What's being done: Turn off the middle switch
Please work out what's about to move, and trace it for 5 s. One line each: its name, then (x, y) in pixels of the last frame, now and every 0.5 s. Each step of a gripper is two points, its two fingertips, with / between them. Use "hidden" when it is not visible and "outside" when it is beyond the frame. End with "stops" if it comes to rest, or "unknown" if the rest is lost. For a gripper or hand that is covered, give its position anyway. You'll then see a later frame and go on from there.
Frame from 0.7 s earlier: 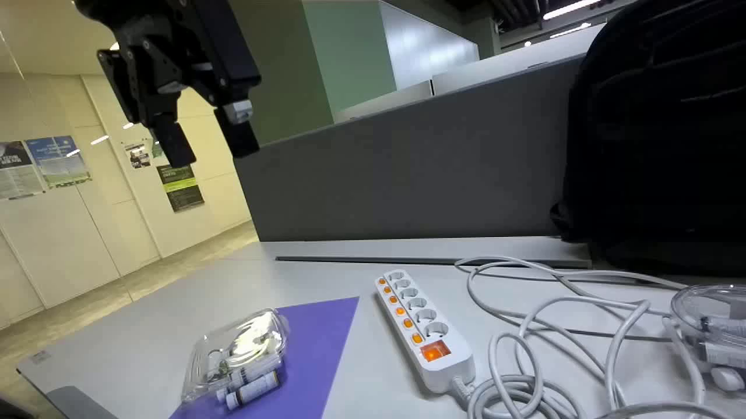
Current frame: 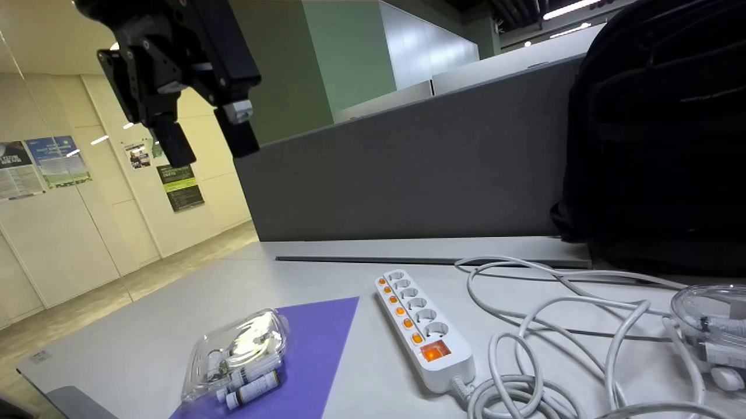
black robot gripper: (183, 162)/(246, 151) (245, 176)/(301, 167) (307, 190)/(356, 183) (369, 205)/(409, 200) (409, 231)/(420, 228) (403, 251)/(409, 249) (401, 263)/(406, 262) (403, 284)/(409, 283) (406, 296)/(412, 295) (405, 303)/(411, 302) (403, 307)/(409, 306)

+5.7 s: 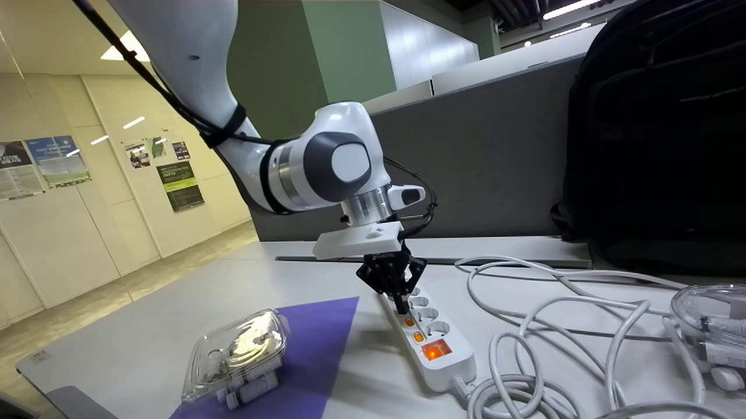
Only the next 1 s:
black robot gripper: (401, 313)/(407, 312) (389, 304)/(396, 305) (382, 299)/(389, 300)

